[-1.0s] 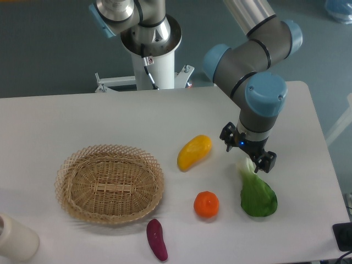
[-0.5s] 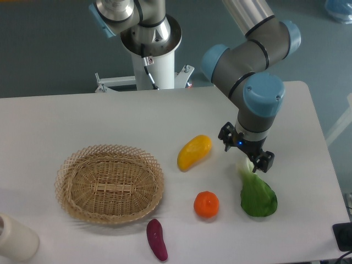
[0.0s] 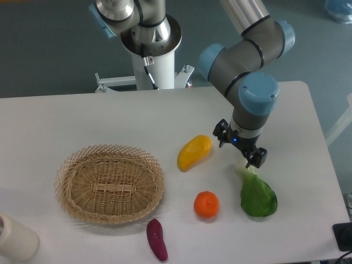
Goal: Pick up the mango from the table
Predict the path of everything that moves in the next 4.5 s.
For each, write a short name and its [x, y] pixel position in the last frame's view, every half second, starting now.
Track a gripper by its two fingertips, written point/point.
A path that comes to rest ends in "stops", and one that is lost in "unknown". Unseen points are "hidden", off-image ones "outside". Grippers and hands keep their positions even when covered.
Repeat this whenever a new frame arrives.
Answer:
yellow mango: [194, 152] [194, 152] [194, 152] [194, 152] [196, 153] [204, 154] [212, 155] [222, 157] [233, 164] [235, 162]
gripper: [249, 163]/[225, 144] [235, 158]/[212, 140] [213, 156]/[191, 138] [204, 152]/[184, 134] [205, 158]/[184, 143] [202, 157]/[189, 148] [210, 161]/[201, 155] [227, 158]/[217, 152] [240, 169]/[229, 162] [241, 164]/[231, 157]

